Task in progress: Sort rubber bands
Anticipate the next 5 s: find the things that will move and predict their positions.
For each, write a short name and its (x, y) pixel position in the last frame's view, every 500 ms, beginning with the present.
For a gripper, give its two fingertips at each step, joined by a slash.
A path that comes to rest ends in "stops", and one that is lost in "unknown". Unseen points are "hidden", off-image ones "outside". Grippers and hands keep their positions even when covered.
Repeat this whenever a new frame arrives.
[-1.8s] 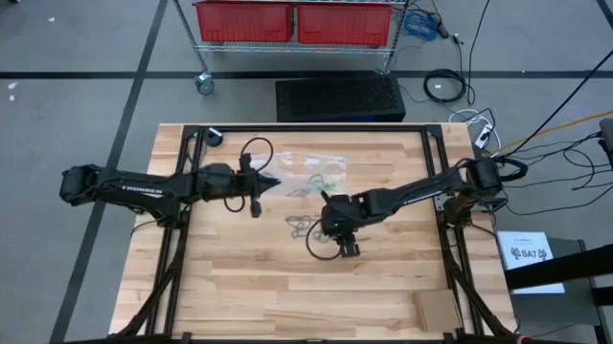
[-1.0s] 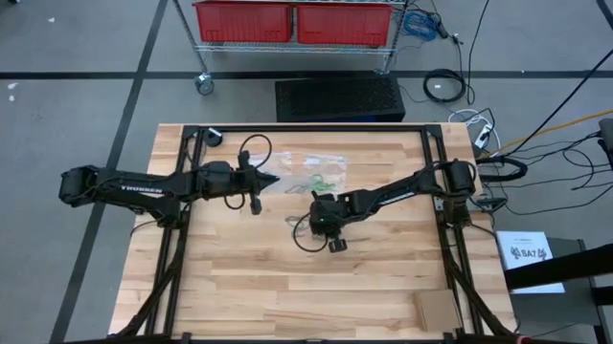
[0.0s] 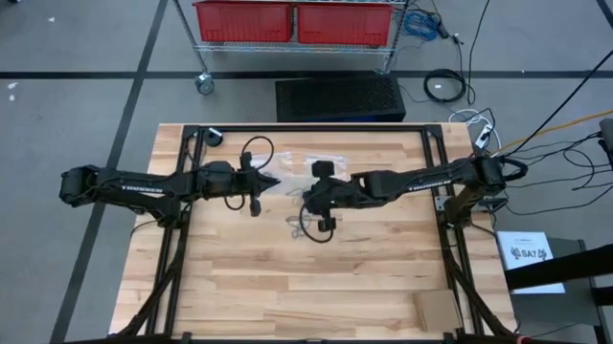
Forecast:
gray rubber band: (299, 202) (296, 186) (295, 185) (293, 186) hidden (300, 191) stops
robot's right gripper: (304, 197)/(304, 197) (302, 177)/(302, 177) (300, 180)/(300, 180) (298, 187)/(298, 187) (295, 191)/(295, 188) (297, 196)/(298, 187) (299, 190)/(300, 182) (315, 178)/(316, 174) (328, 196)/(329, 185) (324, 196)/(325, 190) (328, 185)/(328, 185)

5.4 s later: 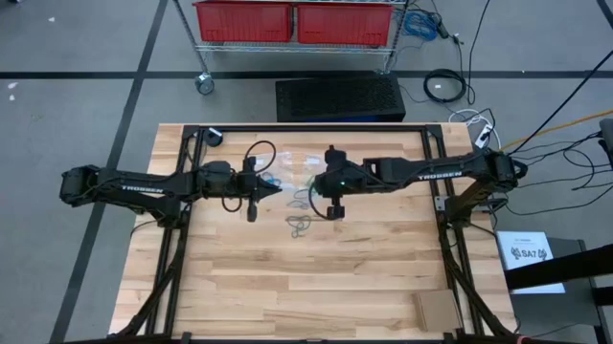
gray rubber band: (303, 195) (301, 199) (301, 201) (302, 202) (301, 203) (298, 204) (298, 204) (297, 206) stops
robot's right gripper: (315, 186)/(315, 185) (304, 190)/(304, 190) (301, 193)/(301, 193) (298, 193)/(298, 192) (297, 190)/(298, 184) (297, 195)/(297, 188) (300, 194)/(300, 194) (295, 204)/(295, 199) (294, 203)/(294, 198) (297, 205)/(297, 191) (322, 222)/(320, 208)

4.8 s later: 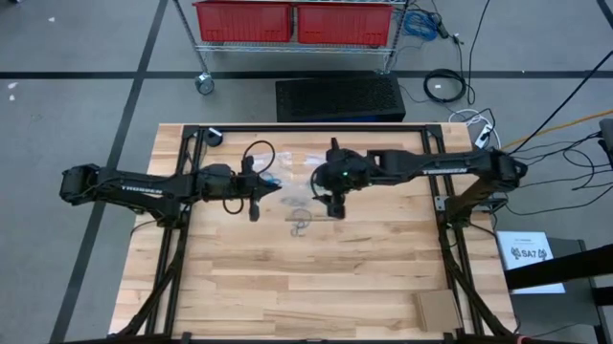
clear zip bag: (298, 200) (293, 191) (290, 186) (289, 186) (290, 188) (292, 193) (294, 197) (295, 198) (297, 200) (298, 204) (296, 198)
gray rubber band: (302, 214) (294, 200) (289, 192) (289, 192) (290, 195) (292, 201) (292, 204) hidden hidden (300, 212) (297, 206)
tangled gray rubber bands: (299, 226) (299, 226) (299, 226) (299, 226) (298, 213) (296, 192) (294, 189) (295, 191) (296, 193) (300, 209) (299, 204)
gray rubber band: (301, 215) (292, 201) (287, 192) (287, 192) (289, 195) (291, 201) (291, 204) hidden hidden (298, 213) (295, 207)
robot's right gripper: (313, 198)/(313, 183) (308, 237)/(307, 223) (299, 231)/(298, 218) (301, 227)/(301, 226) (297, 220)/(297, 220) (303, 186)/(303, 186) (300, 192)/(300, 192) (298, 186)/(298, 186) (296, 196)/(296, 190) (302, 202)/(302, 190) (322, 202)/(324, 191)

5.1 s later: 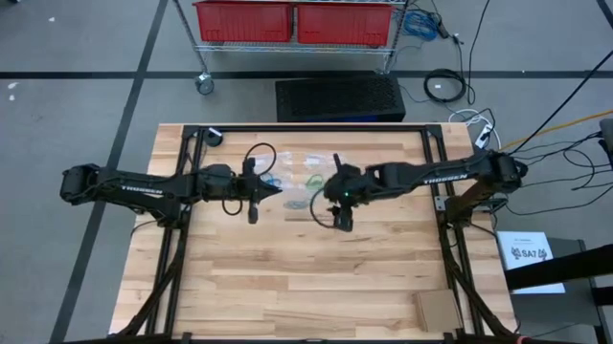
clear zip bag: (296, 197) (285, 199) (308, 252) (313, 255) (314, 256) (313, 256) (308, 256) (304, 245) (302, 228) (302, 219) (302, 220)
gray rubber band: (297, 204) (285, 205) (308, 261) (311, 269) (312, 272) (312, 272) (308, 269) (304, 256) (302, 236) hidden hidden
tangled gray rubber bands: (299, 204) (290, 202) (311, 260) (315, 268) (317, 271) (317, 271) (312, 267) (307, 253) (304, 234) (303, 223) (302, 224)
gray rubber band: (294, 205) (282, 207) (306, 262) (309, 270) (309, 273) (309, 273) (305, 271) (301, 257) (301, 237) hidden hidden
robot's left gripper: (281, 190)/(281, 190) (278, 194)/(278, 194) (308, 232)/(308, 235) (288, 211)/(288, 211) (276, 209)/(276, 209) (277, 209)/(277, 209) (277, 209)/(277, 210) (286, 218)/(286, 219) (288, 210)/(290, 221) (296, 202)/(300, 214) (296, 202)/(300, 216)
robot's right gripper: (327, 209)/(329, 197) (335, 231)/(337, 218) (343, 249)/(345, 236) (343, 251)/(345, 238) (355, 269)/(352, 255) (348, 264)/(343, 255) (339, 254)/(339, 253) (327, 237)/(327, 237) (305, 208)/(305, 208) stops

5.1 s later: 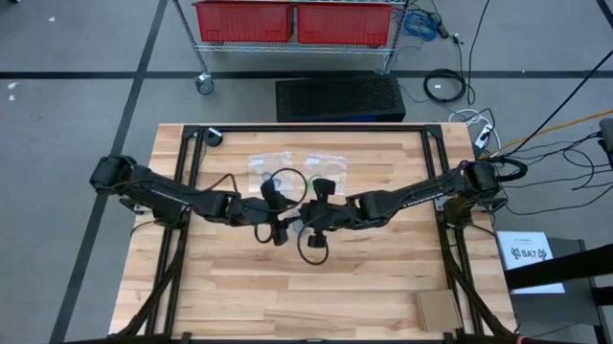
clear zip bag: (302, 221) (302, 223) (294, 228) (293, 235) (297, 240) (297, 237) (301, 233) (304, 228) (304, 221) (302, 223) (298, 225)
gray rubber band: hidden (303, 231) (300, 235) (300, 242) (303, 248) (303, 245) (304, 243) (306, 245) hidden hidden (297, 229)
tangled gray rubber bands: (302, 225) (301, 228) (298, 231) (298, 237) (301, 243) (301, 240) (304, 239) (306, 241) hidden hidden (300, 227)
gray rubber band: hidden (302, 232) (300, 237) (300, 244) (303, 250) (303, 247) (304, 245) (305, 247) hidden hidden (294, 229)
robot's left gripper: (297, 203)/(301, 216) (298, 211)/(299, 212) (296, 214)/(296, 214) (295, 223)/(295, 223) (296, 225)/(296, 225) (296, 224)/(296, 225) (296, 221)/(296, 221) (295, 225)/(294, 234) (296, 212)/(296, 222) (295, 221)/(295, 221) (295, 220)/(295, 220)
robot's right gripper: (299, 210)/(299, 210) (300, 210)/(300, 210) (337, 207)/(337, 201) (324, 222)/(324, 219) (297, 225)/(297, 213) (294, 220)/(294, 220) (306, 213)/(306, 213) (308, 212)/(308, 212) (310, 212)/(310, 212) (314, 215)/(314, 214) (312, 216)/(312, 206)

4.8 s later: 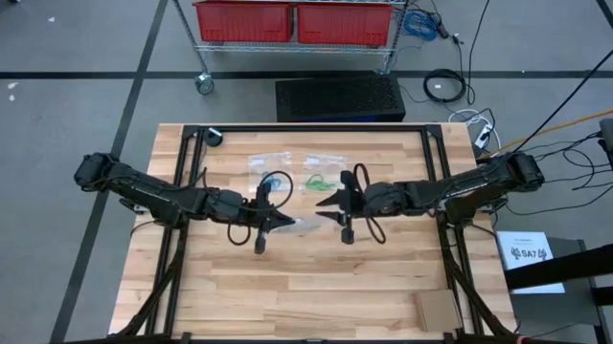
robot's left gripper: (295, 222)/(295, 222) (295, 218)/(295, 218) (295, 218)/(295, 218) (295, 217)/(295, 220) (295, 207)/(295, 212) (296, 211)/(296, 211) (295, 216)/(295, 216) (295, 215)/(295, 219) (296, 208)/(296, 211) (296, 201)/(297, 212) (302, 208)/(302, 219)
robot's right gripper: (317, 212)/(317, 205) (304, 218)/(304, 208) (297, 214)/(297, 210) (299, 213)/(299, 213) (299, 214)/(299, 213) (300, 214)/(300, 214) (302, 215)/(302, 214) stops

